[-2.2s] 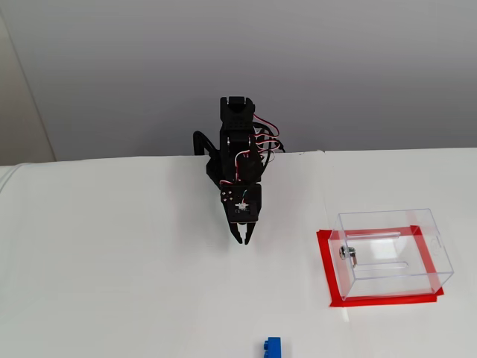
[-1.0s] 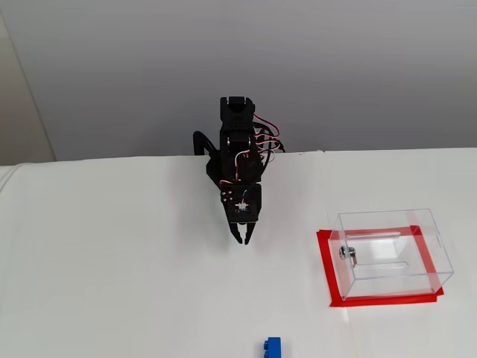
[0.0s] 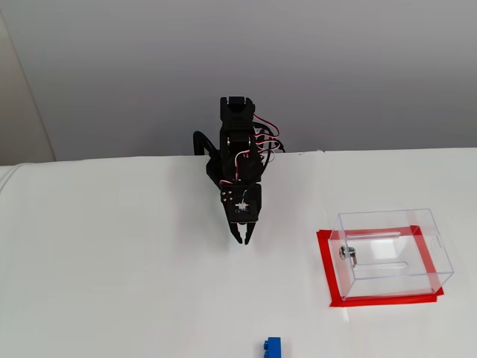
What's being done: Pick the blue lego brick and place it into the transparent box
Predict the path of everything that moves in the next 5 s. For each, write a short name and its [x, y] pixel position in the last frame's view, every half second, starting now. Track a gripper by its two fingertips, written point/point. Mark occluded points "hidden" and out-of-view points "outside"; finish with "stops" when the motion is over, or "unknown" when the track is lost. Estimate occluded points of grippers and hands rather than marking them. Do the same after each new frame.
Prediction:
gripper: [244, 242]/[243, 242] [244, 242]/[243, 242] [244, 242]/[243, 242] [244, 242]/[243, 242] [244, 242]/[243, 242] [244, 242]/[243, 242] [254, 240]/[253, 240] [270, 236]/[270, 236] [255, 238]/[255, 239] [256, 235]/[255, 235] [236, 245]/[236, 245]

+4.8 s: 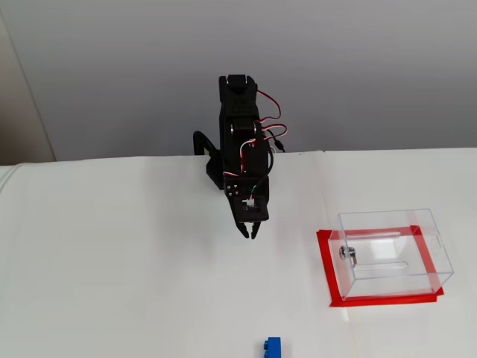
gripper: [248, 240]/[248, 240] [223, 253]/[222, 253] [253, 268]/[253, 268] [284, 273]/[284, 273] [291, 297]/[290, 297] [265, 307]/[261, 307] [261, 322]/[241, 322] [271, 333]/[251, 334] [281, 339]/[262, 341] [283, 343]/[265, 345] [283, 348]/[264, 350]

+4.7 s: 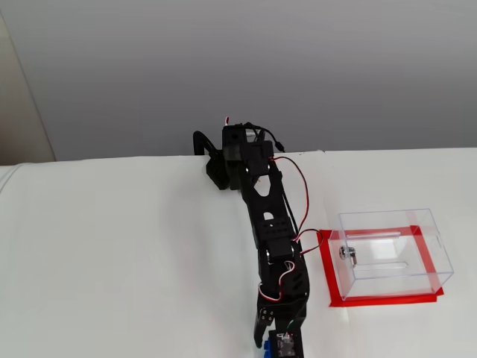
blue lego brick: [273, 348] hidden hidden hidden hidden [295, 301] [321, 266] [349, 236] [381, 227] [399, 224] [399, 225]
gripper: [283, 344]/[264, 347] [283, 348]/[265, 350] [283, 348]/[275, 348] [284, 348]/[276, 349] [288, 333]/[280, 334] [292, 296]/[283, 297] [308, 261]/[300, 263] [358, 237]/[352, 241] [398, 217]/[394, 222] [398, 225]/[394, 230] [398, 225]/[393, 230]

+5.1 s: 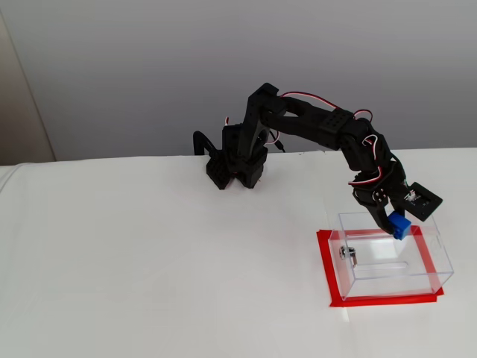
blue lego brick: [399, 225] [356, 245] stops
gripper: [398, 225]/[393, 231] [398, 226]/[387, 238] [397, 224]/[396, 225] [395, 227]/[395, 227] [354, 222]/[354, 222] [303, 210]/[303, 210] [266, 217]/[266, 217] [255, 220]/[255, 220] [246, 234]/[246, 234] [239, 245]/[239, 245] [236, 242]/[236, 242]

